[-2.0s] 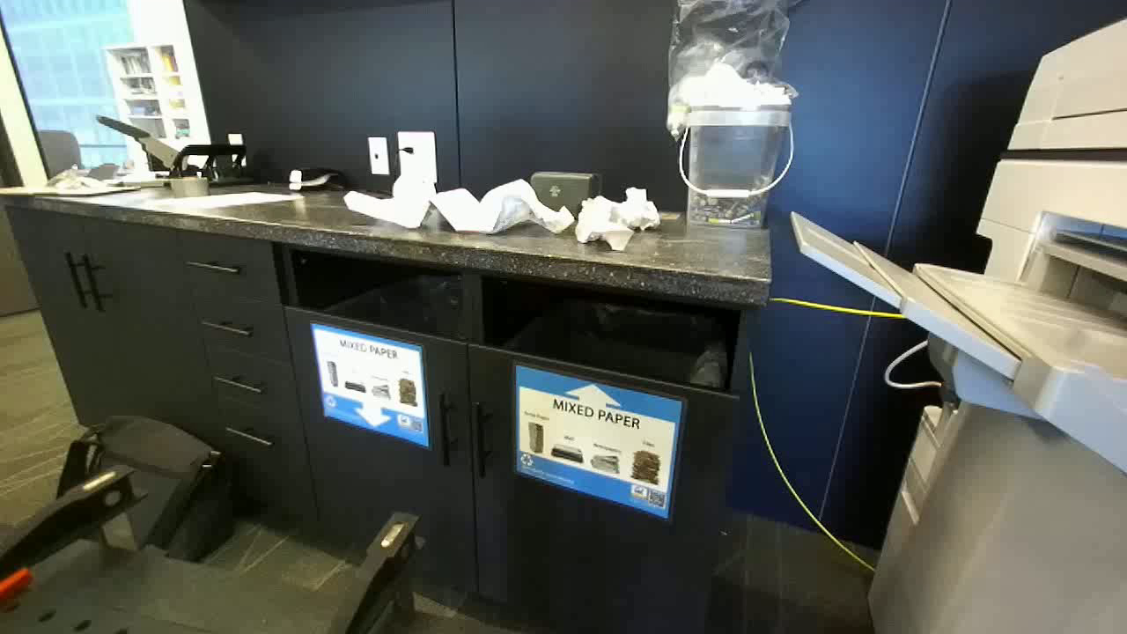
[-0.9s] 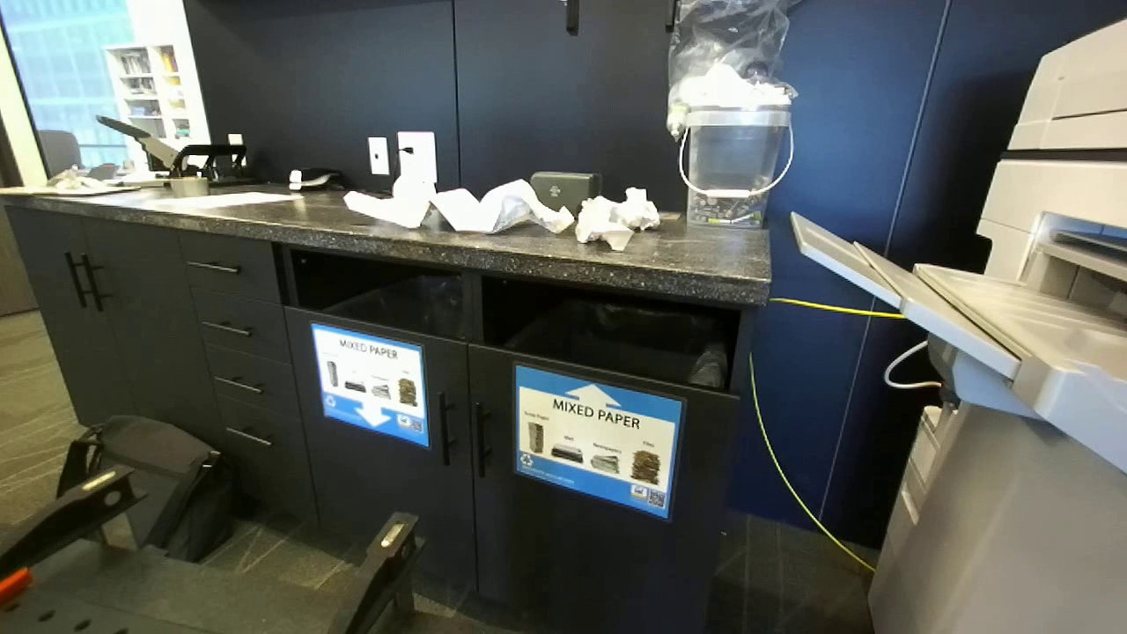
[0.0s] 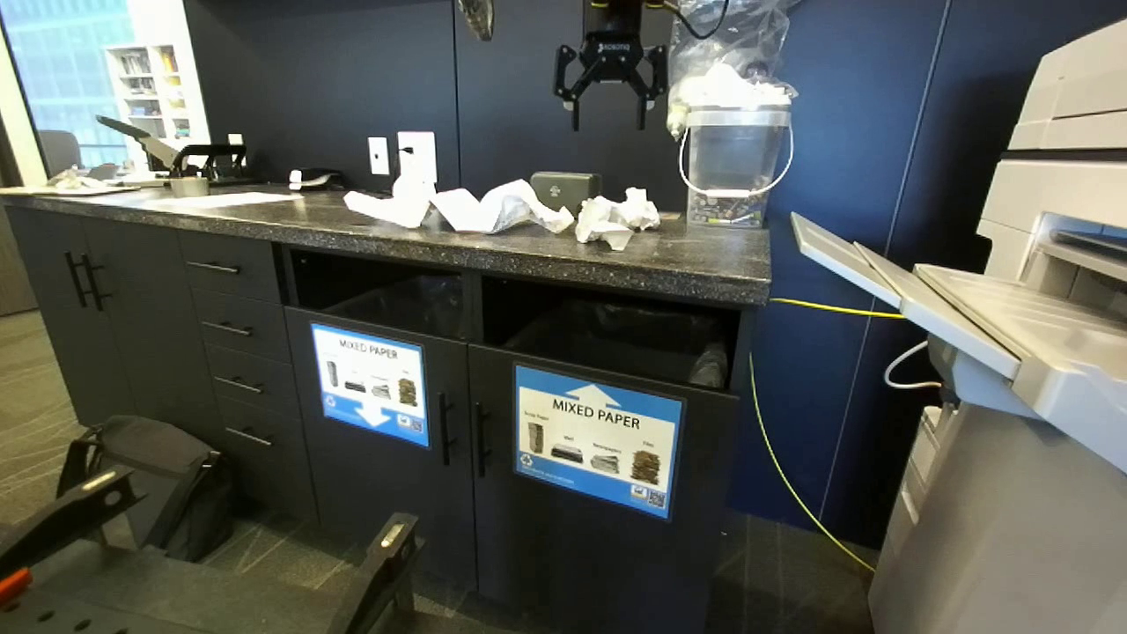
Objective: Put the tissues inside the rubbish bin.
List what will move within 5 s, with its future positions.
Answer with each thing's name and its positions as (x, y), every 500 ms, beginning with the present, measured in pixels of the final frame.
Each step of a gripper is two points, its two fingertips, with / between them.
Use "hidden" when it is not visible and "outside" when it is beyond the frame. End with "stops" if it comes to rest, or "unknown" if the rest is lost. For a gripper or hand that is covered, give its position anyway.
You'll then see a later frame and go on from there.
gripper: (640, 129)/(580, 131) (617, 157)/(564, 157) (617, 200)/(565, 197) (623, 212)/(572, 208) (624, 219)/(573, 213) (615, 227)/(584, 223) (603, 225)/(597, 225) (602, 228)/(596, 227) stops

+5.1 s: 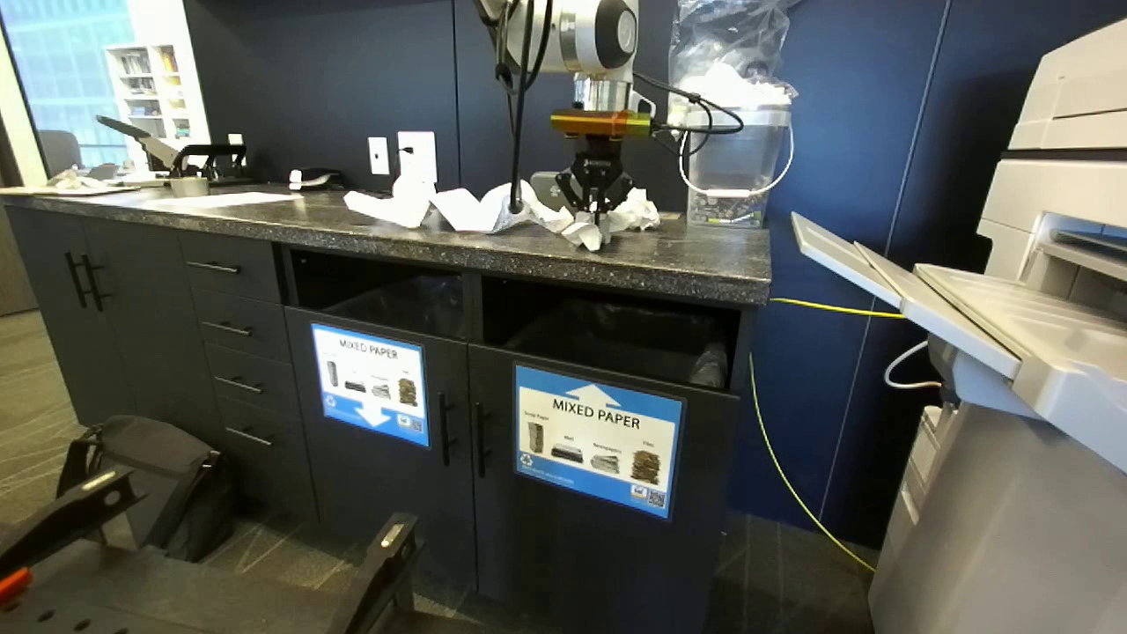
crumpled white tissue: (592, 225) (583, 230) (577, 228) (546, 219) (510, 250) (504, 321) (546, 389) (581, 391) (575, 388) (568, 384) (566, 366)
gripper: (597, 235)/(591, 235) (586, 238)/(580, 238) (581, 234)/(574, 234) (549, 223)/(541, 224) (506, 257)/(499, 257) (501, 326)/(493, 326) (544, 395)/(537, 394) (580, 394)/(574, 394) (572, 392)/(566, 394) (566, 394)/(561, 395) (565, 374)/(560, 375)

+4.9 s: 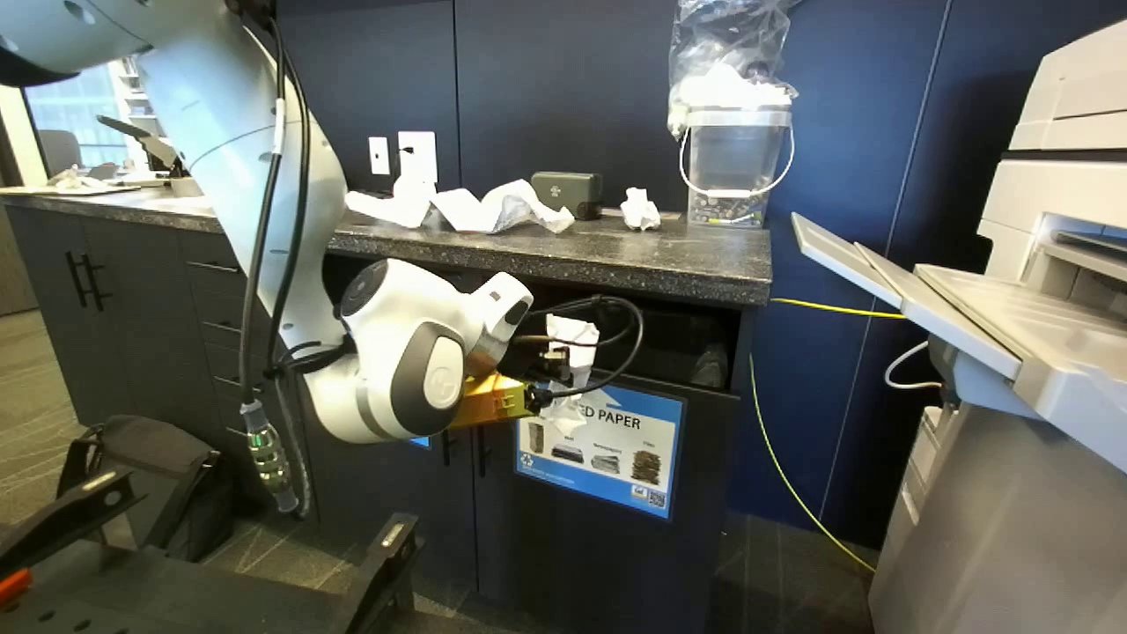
crumpled white tissue: (567, 372) (565, 350) (593, 343) (624, 333) hidden hidden hidden hidden (661, 351) (664, 359) hidden
gripper: (567, 380)/(561, 381) (564, 359)/(559, 361) (596, 350)/(590, 352) (633, 338)/(627, 341) (644, 333)/(638, 336) (641, 330)/(636, 332) (641, 327)/(629, 334) (653, 322)/(615, 340) (649, 327)/(604, 347) (640, 332)/(593, 347) (621, 335)/(574, 346)

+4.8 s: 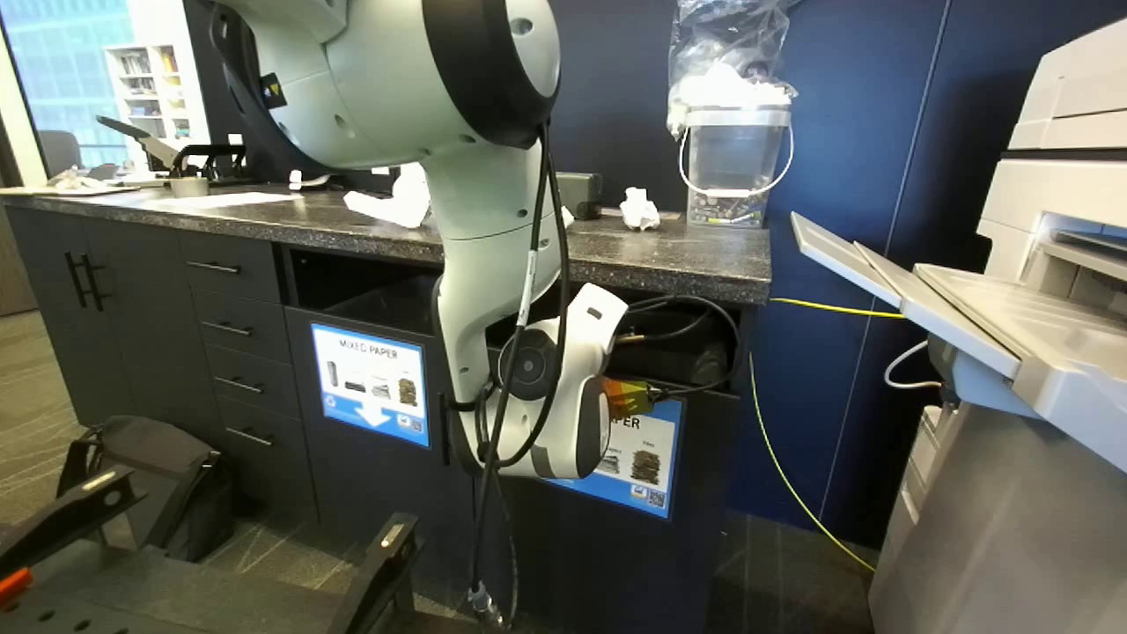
gripper: (628, 334)/(581, 347) (612, 336)/(566, 345) (606, 345)/(560, 351) (592, 348)/(550, 352) (528, 372)/(488, 378) (518, 394)/(476, 401) (586, 342)/(535, 352) (581, 300)/(522, 311) (556, 250)/(492, 259) (551, 228)/(476, 234) (520, 99)/(428, 112)

